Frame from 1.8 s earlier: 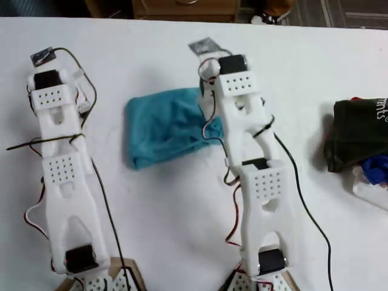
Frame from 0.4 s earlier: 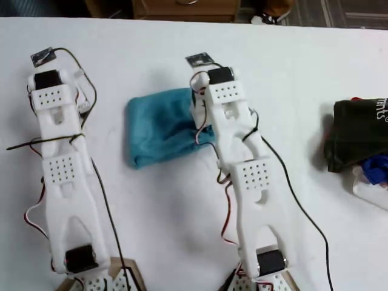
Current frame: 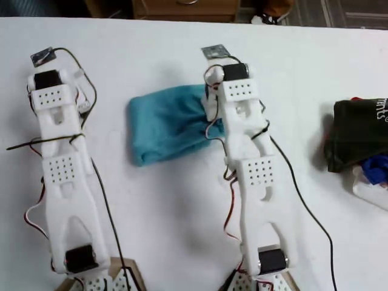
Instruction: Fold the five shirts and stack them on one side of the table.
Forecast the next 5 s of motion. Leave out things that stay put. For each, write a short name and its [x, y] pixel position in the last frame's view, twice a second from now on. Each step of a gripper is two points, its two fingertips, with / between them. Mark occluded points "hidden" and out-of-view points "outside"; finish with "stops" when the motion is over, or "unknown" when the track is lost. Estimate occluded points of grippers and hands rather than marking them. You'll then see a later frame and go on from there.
left gripper: [82, 124]/[76, 126] [82, 124]/[76, 126] [83, 122]/[76, 124] [130, 103]/[122, 103] [136, 114]/[128, 113] [122, 120]/[114, 121] [97, 128]/[90, 130] [66, 141]/[60, 143] [53, 145]/[47, 148] [58, 147]/[52, 149] [66, 149]/[59, 151]
right gripper: [218, 121]/[224, 118] [208, 123]/[215, 121] [220, 121]/[227, 117] [235, 111]/[247, 105] [210, 121]/[222, 116] [210, 121]/[221, 117] [197, 123]/[207, 118] [157, 147]/[165, 140] [150, 148]/[157, 141] [181, 124]/[188, 118] [207, 111]/[217, 104]

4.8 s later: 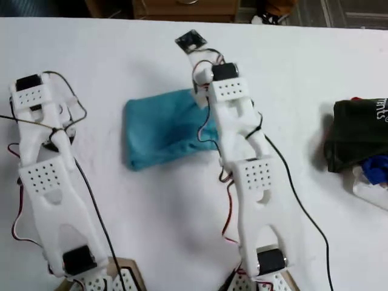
right gripper: [206, 109]/[215, 103] [210, 113]/[220, 105] [210, 124]/[223, 116] [214, 137]/[225, 130] [222, 137]/[231, 132] [223, 129]/[232, 126] [217, 127]/[226, 125] [212, 128]/[221, 126] [209, 122]/[220, 119] [216, 122]/[232, 119] [208, 127]/[227, 123]

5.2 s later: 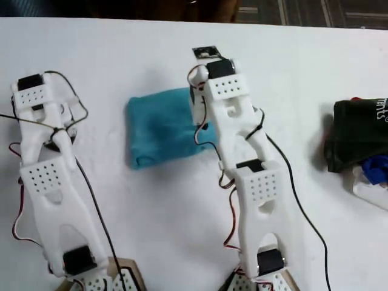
teal shirt: [178, 124] [178, 124] [176, 124] [175, 123] [180, 121] [199, 115] [215, 113] [225, 114] [231, 117] stops
right gripper: [204, 129]/[225, 124] [199, 133]/[221, 128] [200, 137]/[217, 132] [202, 135]/[212, 132] [210, 128]/[218, 126] [237, 117]/[245, 116] [258, 112]/[266, 111] [269, 112]/[276, 111] [273, 113]/[286, 109] [231, 113]/[244, 107] [196, 123]/[206, 117]

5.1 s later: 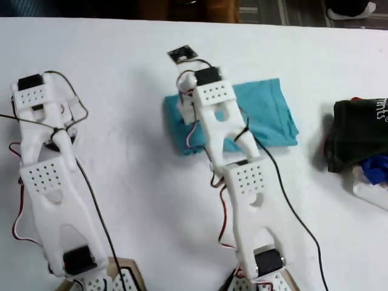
teal shirt: [230, 116] [223, 119] [221, 119] [210, 123] [204, 125] [204, 126] [198, 128] [195, 129] stops
left gripper: [67, 149]/[60, 151] [67, 149]/[60, 151] [67, 149]/[60, 151] [67, 149]/[60, 151] [67, 149]/[60, 151] [67, 149]/[60, 151] [67, 149]/[60, 151] [67, 149]/[60, 151] [78, 144]/[71, 146] [119, 120]/[111, 121] [149, 109]/[142, 108]
right gripper: [190, 125]/[199, 119] [180, 121]/[188, 116] [187, 123]/[195, 118] [172, 134]/[179, 129] [176, 130]/[184, 124] [194, 121]/[204, 115] [167, 137]/[174, 131] [194, 119]/[203, 113] [229, 109]/[239, 102] [236, 118]/[247, 111] [228, 137]/[239, 130]

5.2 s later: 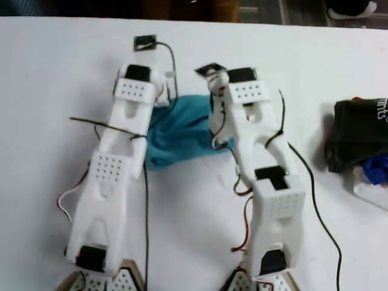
left gripper: [153, 113]/[146, 112] [150, 112]/[143, 111] [148, 111]/[140, 110] [142, 109]/[135, 109] [141, 112]/[134, 111] [140, 132]/[133, 131] [133, 143]/[125, 143] [96, 124]/[89, 126] [71, 137]/[64, 139] stops
right gripper: [222, 145]/[233, 139] [238, 147]/[246, 142] [248, 147]/[257, 142] [252, 133]/[266, 127] [236, 104]/[248, 97] [227, 107]/[235, 102] [229, 104]/[237, 99] [226, 97]/[235, 92] [172, 140]/[180, 133] [161, 152]/[169, 145] [158, 155]/[167, 148]

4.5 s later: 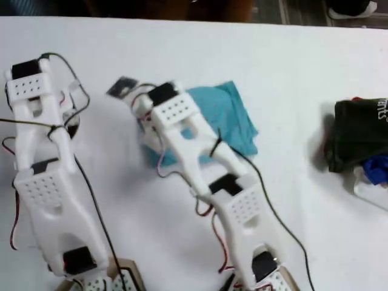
left gripper: [71, 139]/[64, 141] [71, 139]/[64, 141] [71, 139]/[64, 141] [72, 139]/[65, 141] [73, 139]/[66, 141] [78, 146]/[71, 148] [81, 149]/[74, 151] [81, 149]/[75, 151] [81, 149]/[75, 151] [117, 126]/[110, 126] [152, 113]/[144, 112]
right gripper: [161, 152]/[169, 145] [158, 155]/[167, 148] [156, 158]/[164, 150] [181, 148]/[192, 142] [226, 131]/[241, 127] [224, 134]/[240, 131] [229, 135]/[240, 133] [230, 134]/[237, 132] [223, 134]/[231, 132] stops

